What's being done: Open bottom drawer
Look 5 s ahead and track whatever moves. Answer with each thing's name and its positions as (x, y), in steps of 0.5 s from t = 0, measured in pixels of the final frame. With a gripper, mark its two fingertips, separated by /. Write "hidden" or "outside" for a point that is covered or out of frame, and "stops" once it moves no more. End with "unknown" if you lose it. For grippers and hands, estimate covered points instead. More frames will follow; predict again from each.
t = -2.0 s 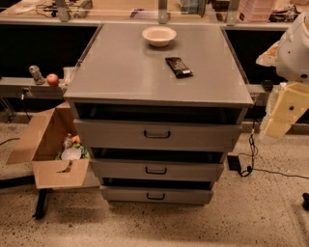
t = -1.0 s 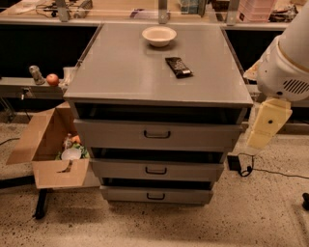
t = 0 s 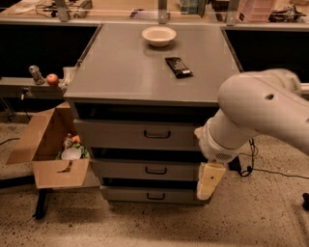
robot gripper: (195, 132)/(202, 198) (184, 149)/(192, 210) (181, 156)/(190, 214) (177, 166)/(188, 222) (173, 179)/(186, 232) (174, 186)/(187, 237) (174, 190)/(186, 239) (179, 192)/(190, 239) (180, 195)/(190, 239) (180, 193)/(187, 235) (181, 189)/(186, 230)

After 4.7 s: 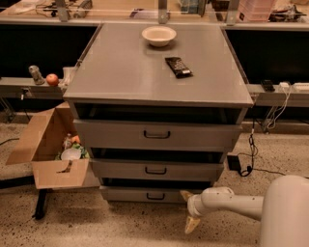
grey bottom drawer: (156, 192) (156, 192) (156, 192) (156, 192) (156, 192) (156, 196) (156, 198) (156, 198) (156, 198) (156, 199) (156, 203)
robot gripper: (181, 192)/(187, 233) (181, 188)/(186, 229) (182, 186)/(185, 225) (182, 185)/(183, 220) (181, 184)/(180, 212) (179, 193)/(179, 210) (179, 192)/(180, 216) (179, 187)/(181, 224) (178, 190)/(182, 229) (176, 196)/(182, 233) (176, 207)/(179, 233)

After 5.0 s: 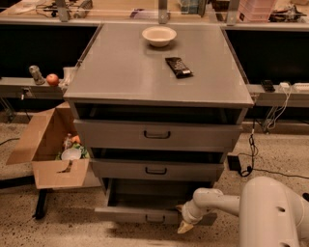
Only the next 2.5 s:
grey bottom drawer: (156, 203) (156, 206) (156, 209) (155, 211) stops
robot gripper: (176, 207)/(179, 233) (175, 213)/(178, 234) (174, 219)/(177, 236) (174, 223)/(176, 237) (173, 222)/(178, 242) (172, 221)/(181, 245)

